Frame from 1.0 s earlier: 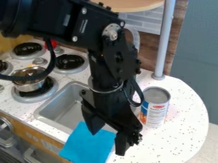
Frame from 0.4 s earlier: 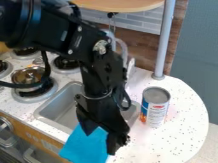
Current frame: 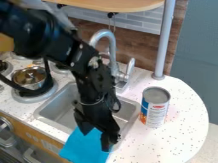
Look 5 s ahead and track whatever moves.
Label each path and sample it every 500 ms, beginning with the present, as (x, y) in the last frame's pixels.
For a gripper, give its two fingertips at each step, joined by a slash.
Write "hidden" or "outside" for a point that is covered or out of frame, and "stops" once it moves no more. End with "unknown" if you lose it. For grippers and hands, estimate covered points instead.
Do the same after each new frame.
blue cloth: (89, 146) (89, 146) (89, 146) (89, 146) (97, 146) (116, 148) (141, 152) (165, 155) (175, 147) (172, 147) (150, 155)
black robot gripper: (85, 135)/(106, 151) (77, 136)/(96, 149) (67, 136)/(83, 146) (62, 143)/(79, 152) (71, 149)/(89, 158) (94, 154)/(114, 162) (120, 158)/(144, 162) (144, 159)/(170, 162) (155, 150)/(177, 162) (150, 150)/(171, 162) (117, 157)/(138, 162)

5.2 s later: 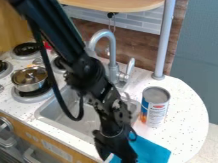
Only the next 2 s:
blue cloth: (142, 158) (142, 157) (146, 155) (149, 153) (151, 151)
black robot gripper: (104, 160)/(125, 162) (114, 151)/(135, 162) (120, 148)/(141, 158) (126, 144)/(146, 154) (129, 142)/(150, 151)

